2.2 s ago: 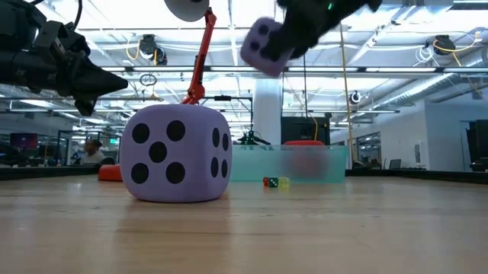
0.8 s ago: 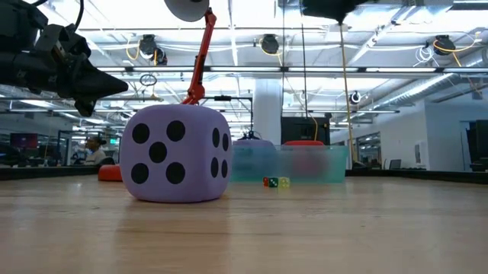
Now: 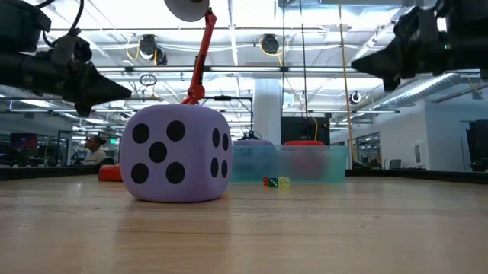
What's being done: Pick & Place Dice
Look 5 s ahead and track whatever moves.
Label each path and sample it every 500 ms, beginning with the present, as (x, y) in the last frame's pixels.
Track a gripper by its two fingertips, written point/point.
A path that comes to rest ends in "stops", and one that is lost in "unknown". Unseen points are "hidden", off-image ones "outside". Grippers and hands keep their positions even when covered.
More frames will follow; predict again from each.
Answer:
robot's left gripper: (131, 95)/(131, 94) (162, 69)/(163, 68) (196, 73)/(195, 70) (210, 101)/(201, 90) (203, 132)/(187, 128) (203, 155)/(181, 149) (203, 169)/(181, 164) (202, 173)/(181, 173) (206, 174)/(186, 175) (221, 116)/(209, 117) (252, 84)/(261, 80)

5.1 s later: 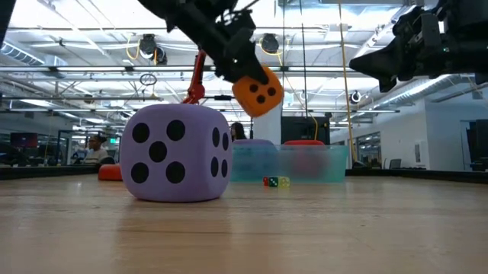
orange foam die: (258, 91) (272, 103) (281, 108) (287, 106) (289, 111) (289, 114) (289, 114) (288, 115) (285, 112) stops
robot's left gripper: (254, 91)/(264, 86) (266, 107)/(276, 98) (276, 108)/(286, 104) (281, 104)/(290, 101) (284, 103)/(294, 101) (285, 102)/(296, 99) (285, 101)/(295, 99) (283, 102)/(295, 100) (280, 104)/(294, 99) (277, 98)/(290, 93) (279, 107)/(293, 105)
robot's right gripper: (348, 67)/(347, 68) (347, 67)/(347, 68) (332, 80)/(332, 80) (300, 61)/(300, 61) (281, 93)/(281, 93) (282, 104)/(282, 104) (283, 106)/(283, 106) (283, 107)/(283, 107) (283, 106)/(283, 106) (283, 106)/(283, 106) (290, 85)/(290, 85)

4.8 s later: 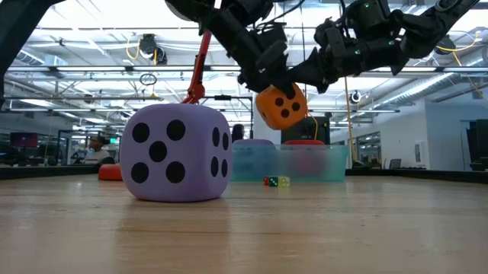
purple foam die: (252, 159) (252, 159) (252, 159) (252, 159) (252, 159) (252, 159) (252, 159) (249, 159) (245, 159) stops
orange foam die: (281, 106) (285, 115) (289, 124) (292, 132) (292, 135) (293, 133) (292, 130) (290, 128) (284, 127) stops
robot's left gripper: (276, 97)/(290, 94) (283, 108)/(297, 104) (288, 117)/(303, 115) (287, 116)/(299, 123) (286, 115)/(298, 121) (285, 115)/(297, 121) (281, 120)/(297, 117) (277, 119)/(293, 115) (274, 117)/(289, 115) (274, 117)/(287, 115) (279, 115)/(292, 113)
robot's right gripper: (284, 92)/(284, 92) (291, 74)/(291, 74) (288, 93)/(288, 93) (283, 127)/(283, 127) (283, 131)/(283, 131) (284, 132)/(284, 132) (282, 128)/(282, 128) (284, 132)/(284, 132) (281, 107)/(281, 107) (298, 83)/(298, 83) (300, 106)/(300, 106)

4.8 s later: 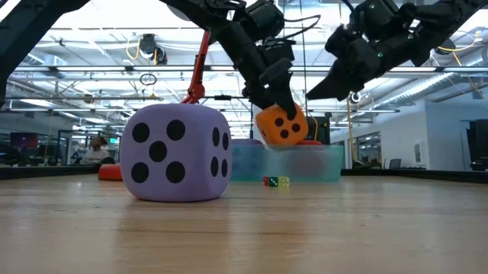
orange foam die: (282, 126) (289, 126) (287, 126) (288, 126) (290, 125) (291, 124) (296, 127) (294, 142) (290, 159) stops
robot's left gripper: (275, 116)/(288, 115) (283, 113)/(297, 110) (284, 114)/(298, 109) (283, 115)/(299, 108) (284, 115)/(302, 104) (293, 107)/(311, 91) (294, 106)/(312, 85) (285, 94)/(303, 74) (201, 26)/(211, 17) (139, 10)/(139, 10) (152, 34)/(152, 34)
robot's right gripper: (301, 101)/(301, 101) (296, 114)/(296, 114) (296, 119)/(296, 119) (296, 121)/(296, 121) (297, 122)/(297, 122) (299, 126)/(299, 126) (296, 129)/(296, 129) (302, 86)/(302, 86) (326, 70)/(326, 70) (325, 80)/(325, 80) (324, 79)/(324, 79)

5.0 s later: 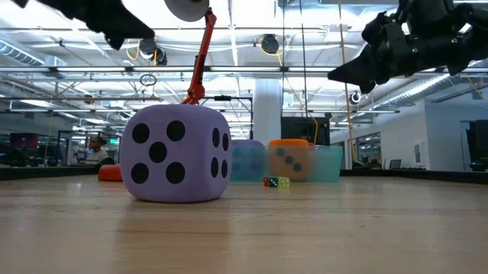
robot's left gripper: (152, 34)/(152, 34) (126, 3)/(126, 3) (134, 62)/(134, 62) (133, 77)/(133, 77) (134, 73)/(133, 72) (133, 74)/(133, 74) (133, 78)/(133, 78) (132, 81)/(132, 81) stops
robot's right gripper: (324, 79)/(324, 79) (325, 83)/(325, 83) (325, 81)/(325, 81) (324, 80)/(324, 80) (288, 81)/(288, 81) (257, 62)/(257, 62) (209, 36)/(213, 44) (145, 48)/(172, 88) (154, 68)/(189, 97) (159, 91)/(197, 111) (155, 127)/(195, 134)

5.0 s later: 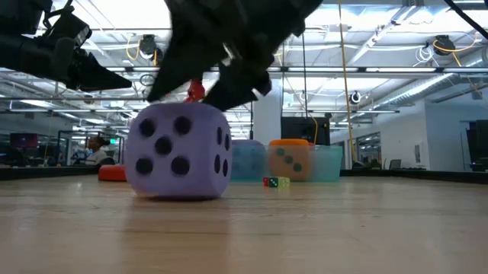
purple foam die: (178, 150) (172, 152) (176, 152) (170, 152) (164, 152) (153, 128) (160, 93) (253, 73) (256, 118) (256, 134) (256, 136)
robot's left gripper: (132, 85)/(132, 84) (132, 85)/(132, 84) (130, 90)/(130, 90) stops
robot's right gripper: (155, 127)/(195, 134) (133, 106)/(175, 120) (158, 96)/(180, 100) (183, 88)/(170, 94) (170, 130)/(165, 124) (155, 158)/(158, 150) (163, 80)/(176, 86) (248, 71)/(262, 71) (248, 124)/(262, 119) (248, 136)/(262, 131) (249, 112)/(261, 107)

